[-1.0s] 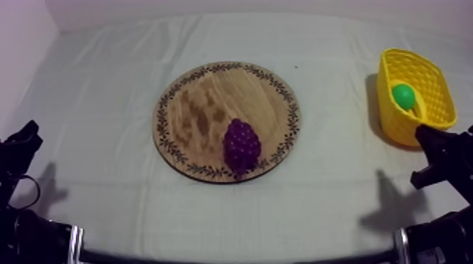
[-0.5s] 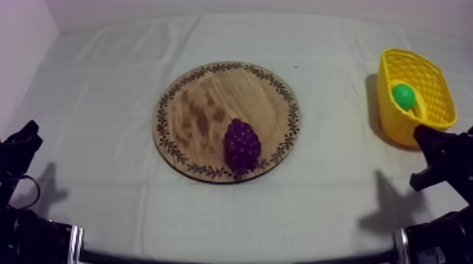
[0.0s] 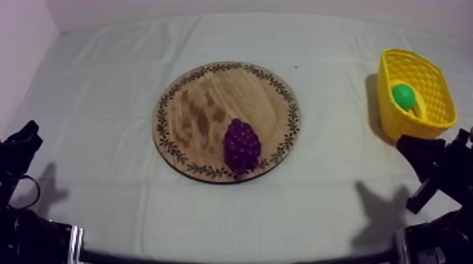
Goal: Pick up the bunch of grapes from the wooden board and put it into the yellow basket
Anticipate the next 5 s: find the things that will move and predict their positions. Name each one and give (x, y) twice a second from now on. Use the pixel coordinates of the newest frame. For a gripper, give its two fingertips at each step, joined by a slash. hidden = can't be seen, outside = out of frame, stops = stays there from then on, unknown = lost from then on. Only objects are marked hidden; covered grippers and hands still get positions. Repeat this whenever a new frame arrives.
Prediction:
purple grape bunch: (242, 147) (242, 147) (242, 147) (242, 147) (242, 147) (242, 147) (242, 147) (242, 147) (241, 145) (240, 138) (238, 131)
robot's right gripper: (404, 142)/(404, 142) (403, 122)/(403, 122) (379, 67)/(379, 67) (303, 79)/(303, 78) (273, 95)/(282, 91) (250, 108)/(297, 86) (242, 128)/(293, 103) (233, 145)/(281, 120) (229, 153)/(273, 130) (231, 153)/(264, 136) (228, 141)/(262, 124)

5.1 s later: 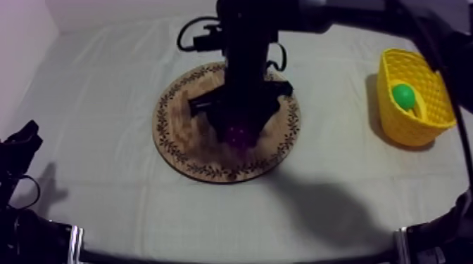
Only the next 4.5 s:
purple grape bunch: (238, 130) (253, 79) (299, 51) (381, 47) (409, 56) (422, 67) (419, 85) (410, 107) (408, 111) (408, 111)
green ball: (403, 97) (403, 97) (403, 97) (403, 97) (403, 97) (403, 97) (400, 92) (396, 85) stops
robot's right gripper: (228, 134)/(262, 116) (236, 81)/(275, 66) (279, 54)/(317, 43) (364, 43)/(396, 40) (414, 49)/(444, 51) (411, 66)/(440, 69) (399, 85)/(430, 87) (397, 81)/(434, 85) (416, 68)/(441, 72) (424, 72)/(439, 73)

